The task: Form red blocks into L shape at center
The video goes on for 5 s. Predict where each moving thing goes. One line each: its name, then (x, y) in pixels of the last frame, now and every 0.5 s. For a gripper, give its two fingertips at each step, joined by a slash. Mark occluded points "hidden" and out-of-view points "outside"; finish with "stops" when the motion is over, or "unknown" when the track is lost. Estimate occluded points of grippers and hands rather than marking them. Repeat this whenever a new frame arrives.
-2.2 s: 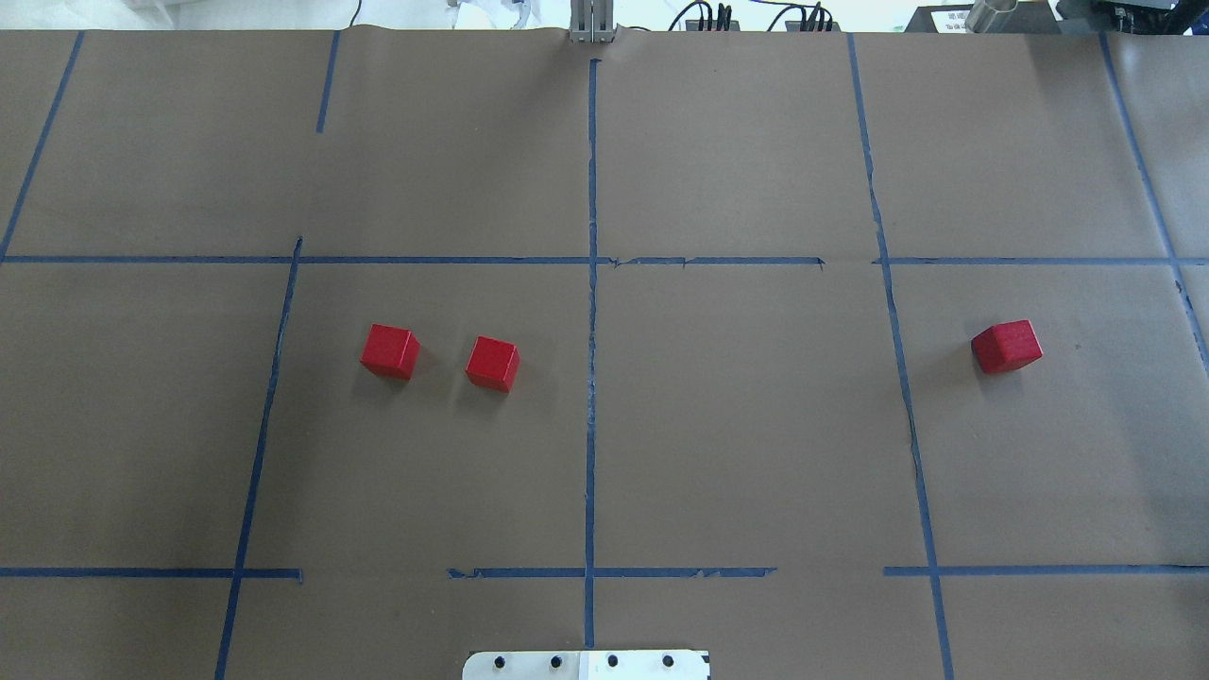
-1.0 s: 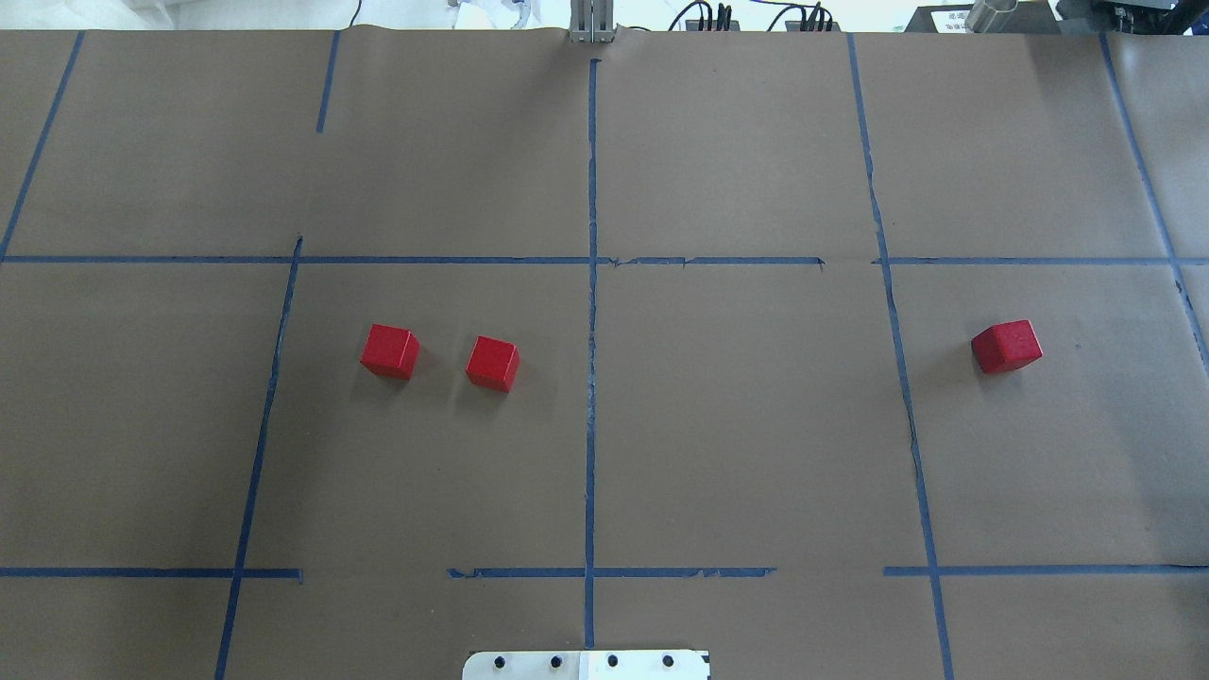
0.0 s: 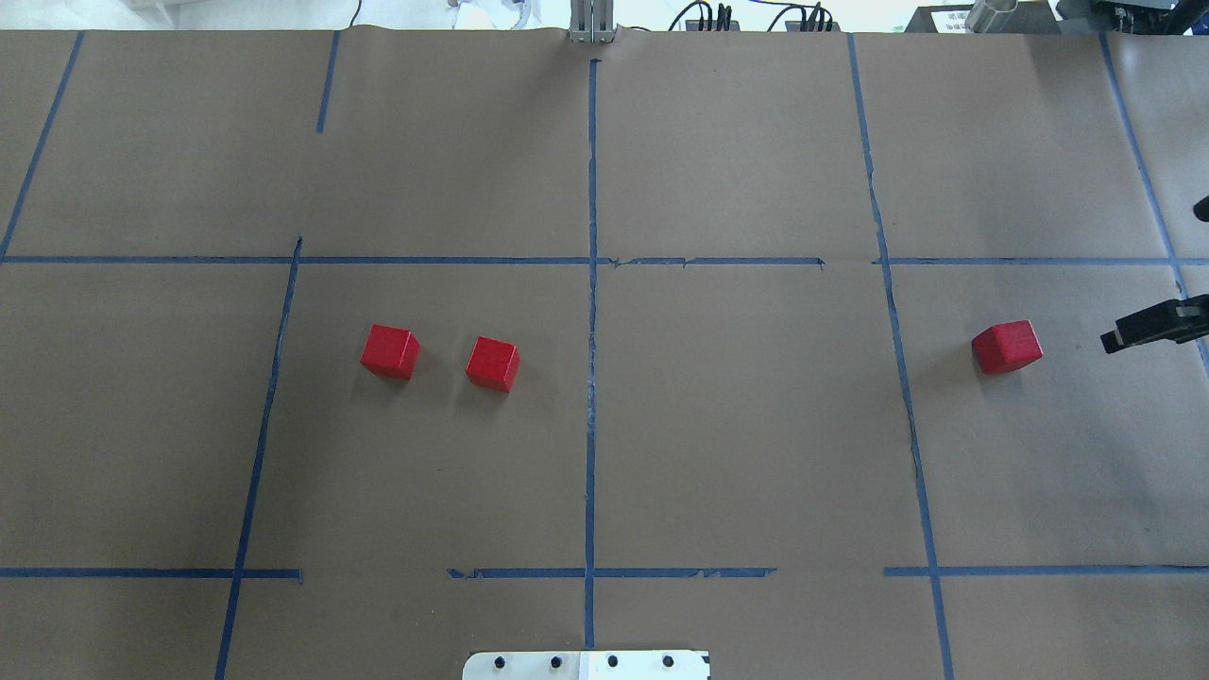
red cube: (1007, 346) (1007, 346) (1007, 346) (1007, 346) (978, 342) (916, 341) (758, 368) (640, 393) (603, 409) (589, 416) (587, 419)
robot's right gripper: (1115, 344)/(1180, 336) (1015, 336)/(1079, 327) (980, 341)/(1044, 333) (982, 347)/(1044, 339) (982, 350)/(1031, 344) (897, 341)/(935, 338) (707, 369)/(749, 371) (605, 393)/(648, 397) (580, 407)/(623, 412) (572, 413)/(614, 418) (570, 417)/(612, 421)

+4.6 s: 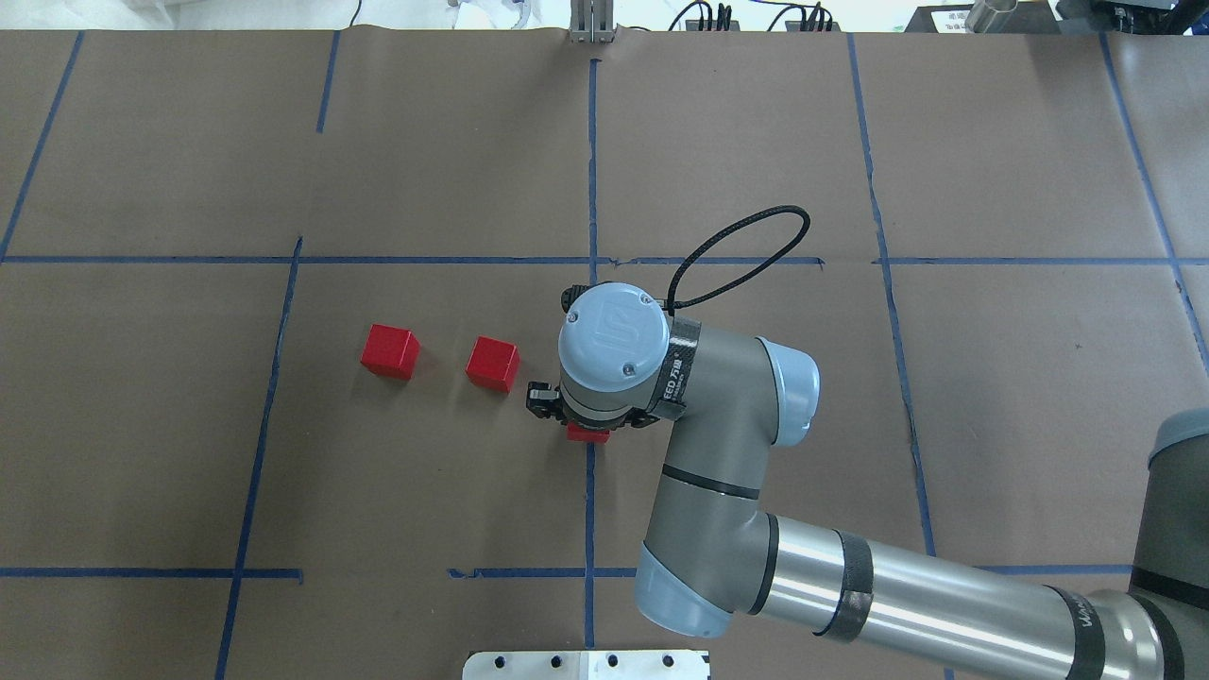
robot's left gripper: outside outside outside outside outside outside outside/(3, 274) (217, 286)/(278, 296) (394, 334)/(461, 351) (435, 346)/(502, 361) (455, 355)/(522, 366)
robot's right gripper: (571, 415)/(613, 419) (570, 417)/(612, 421) (572, 418)/(614, 422) (565, 419)/(620, 423) (551, 405)/(624, 411) (575, 359)/(659, 370) (675, 294)/(761, 313) (811, 308)/(895, 317) (863, 331)/(947, 337) stops

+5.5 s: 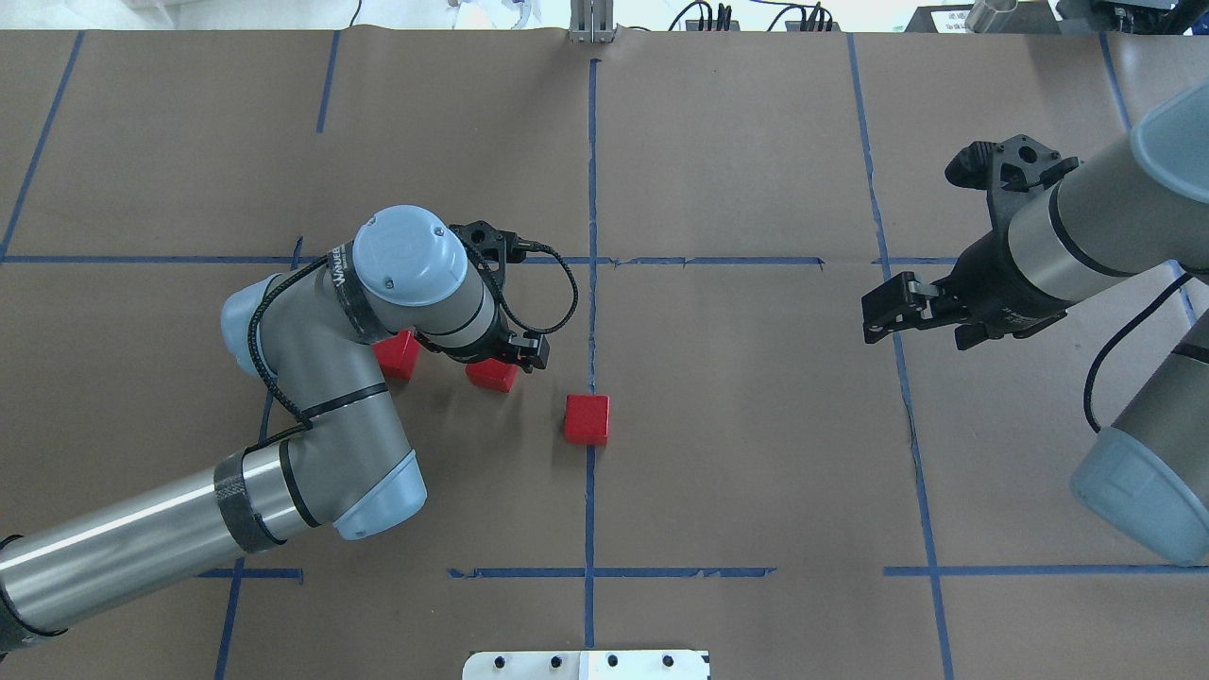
red cube: (493, 363) (520, 352) (560, 348) (581, 360) (587, 374) stops
robot's left gripper: (473, 355)/(529, 364) (498, 343)/(538, 348) (553, 342)/(595, 338) (566, 370)/(607, 366) (568, 376)/(609, 372) (568, 376)/(610, 372) (555, 376)/(623, 370) (551, 358)/(624, 350) (456, 318)/(529, 319) (379, 315)/(450, 320) (362, 321)/(432, 325)

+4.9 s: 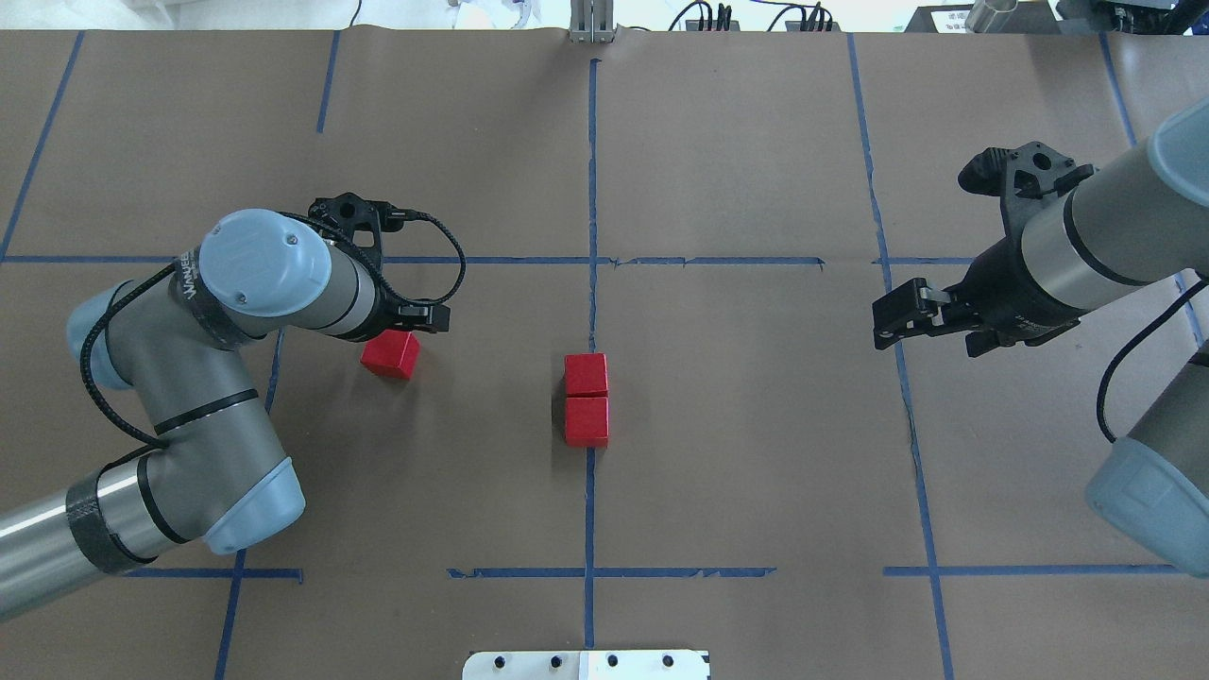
red cube: (389, 351) (389, 351) (389, 351) (389, 353) (398, 355) (440, 357) (472, 358) (502, 360) (523, 365) (533, 374) (542, 382)
robot's left gripper: (362, 321)/(433, 325) (357, 328)/(427, 332) (356, 333)/(422, 338) (369, 338)/(415, 342) (386, 341)/(428, 339) (414, 350)/(452, 327) (451, 390)/(471, 351) (480, 389)/(485, 347) (509, 386)/(510, 345) (524, 402)/(525, 360) (534, 402)/(533, 360)

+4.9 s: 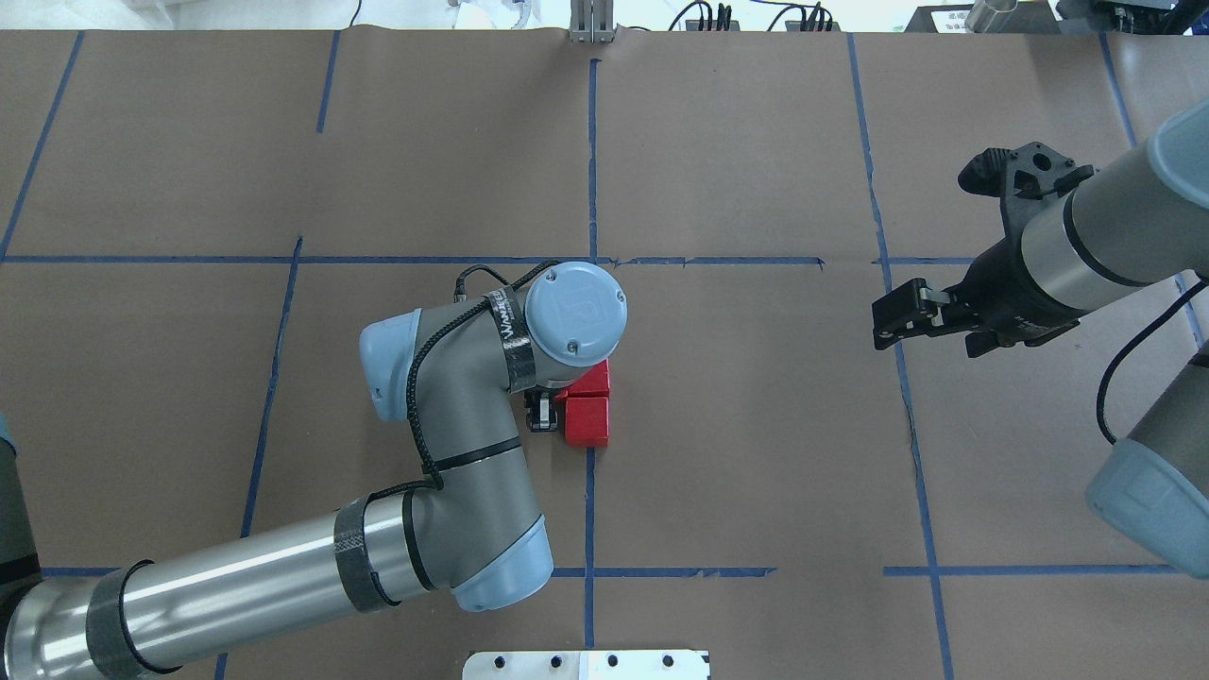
robot's left gripper: (533, 402)/(532, 361) (535, 401)/(533, 360) (534, 412)/(532, 349) (535, 413)/(540, 342) (498, 411)/(527, 338) (368, 421)/(437, 367) (218, 388)/(308, 363) (38, 327)/(134, 324) outside outside outside
robot's right gripper: (880, 341)/(964, 347) (880, 341)/(964, 347) (880, 341)/(965, 348) (880, 341)/(964, 348) (890, 338)/(975, 345) (966, 314)/(1054, 328) (1086, 298)/(1176, 305) outside outside outside outside

